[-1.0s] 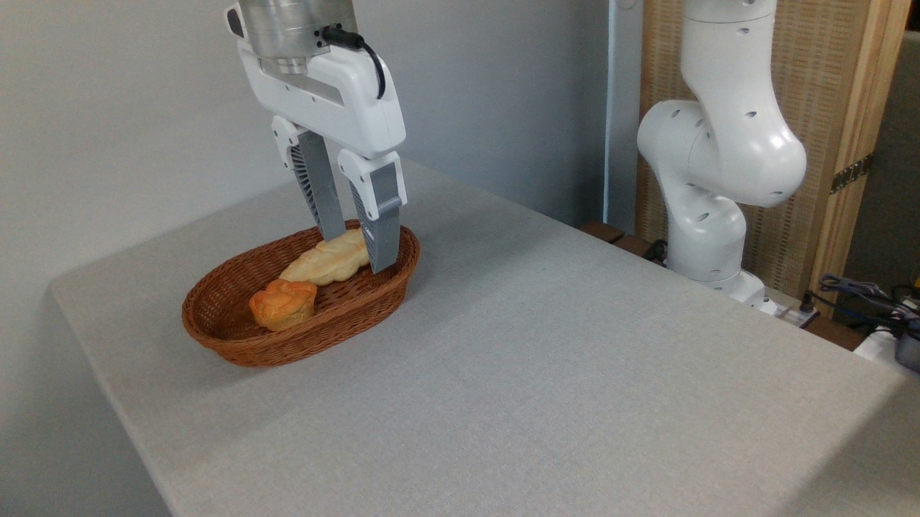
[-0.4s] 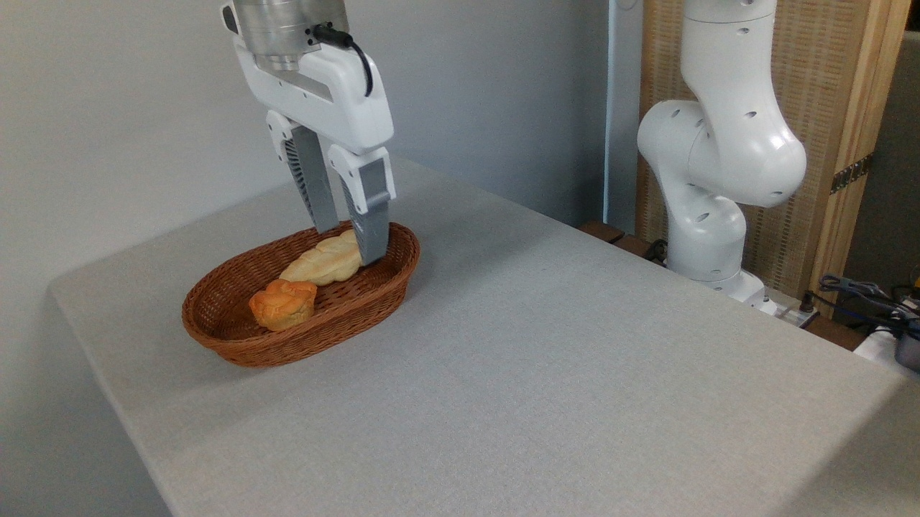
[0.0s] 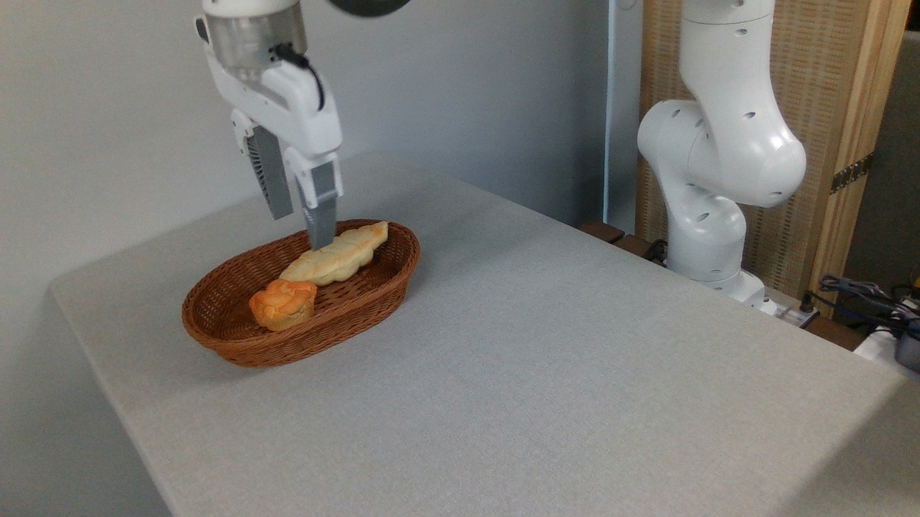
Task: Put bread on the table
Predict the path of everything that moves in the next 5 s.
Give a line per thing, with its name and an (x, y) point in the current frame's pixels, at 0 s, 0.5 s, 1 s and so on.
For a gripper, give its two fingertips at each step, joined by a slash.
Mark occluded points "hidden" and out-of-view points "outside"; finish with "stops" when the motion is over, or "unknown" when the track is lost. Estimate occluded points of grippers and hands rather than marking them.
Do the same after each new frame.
orange muffin-shaped bread: (283, 304) (283, 304) (283, 304) (285, 304) (279, 303) (257, 293) (297, 313) (325, 344) (345, 381) (361, 411) (361, 411)
robot gripper: (282, 217)/(322, 248) (262, 251)/(287, 284) (269, 280)/(289, 312) (275, 286)/(293, 317) (273, 292)/(285, 309) (253, 280)/(266, 299) (290, 297)/(305, 317) (310, 313)/(329, 340) (318, 328)/(344, 365) (326, 330)/(358, 373) (329, 277)/(372, 314)

